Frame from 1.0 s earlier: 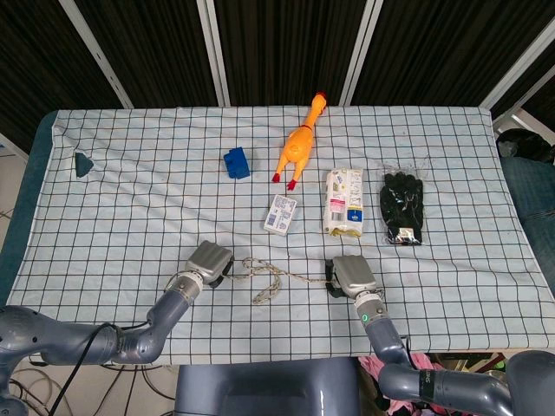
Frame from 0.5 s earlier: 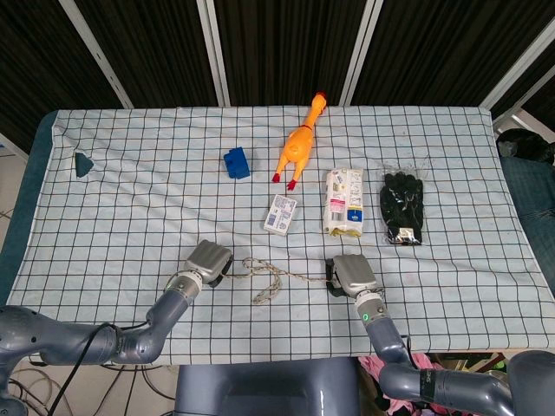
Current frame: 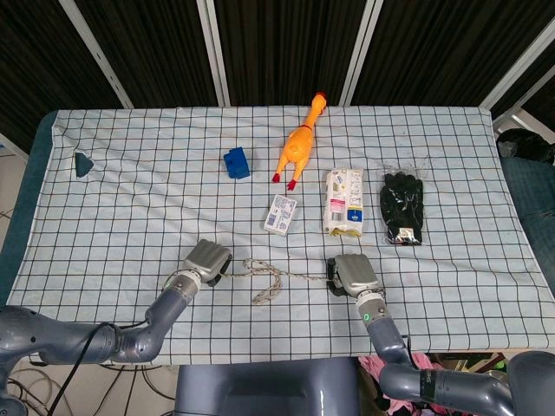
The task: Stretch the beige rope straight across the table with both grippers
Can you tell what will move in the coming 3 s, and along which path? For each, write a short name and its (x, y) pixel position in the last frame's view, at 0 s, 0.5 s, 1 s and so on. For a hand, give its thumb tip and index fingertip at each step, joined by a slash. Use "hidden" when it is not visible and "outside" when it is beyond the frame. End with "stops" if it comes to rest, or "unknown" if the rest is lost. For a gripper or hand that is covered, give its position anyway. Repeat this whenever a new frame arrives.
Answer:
beige rope: (271, 278) (282, 263) (291, 250) (299, 245) (301, 250) (304, 257) (308, 256)
left robot hand: (220, 275)/(223, 272) (206, 257)/(208, 254) (161, 236)/(163, 232) (143, 235)/(146, 231) (143, 244)/(145, 240) (149, 251)/(152, 241) (150, 246)/(158, 213)
right robot hand: (330, 282)/(330, 277) (358, 267)/(359, 263) (426, 247)/(428, 242) (455, 249)/(457, 245) (456, 262)/(458, 258) (447, 271)/(451, 259) (451, 273)/(464, 225)

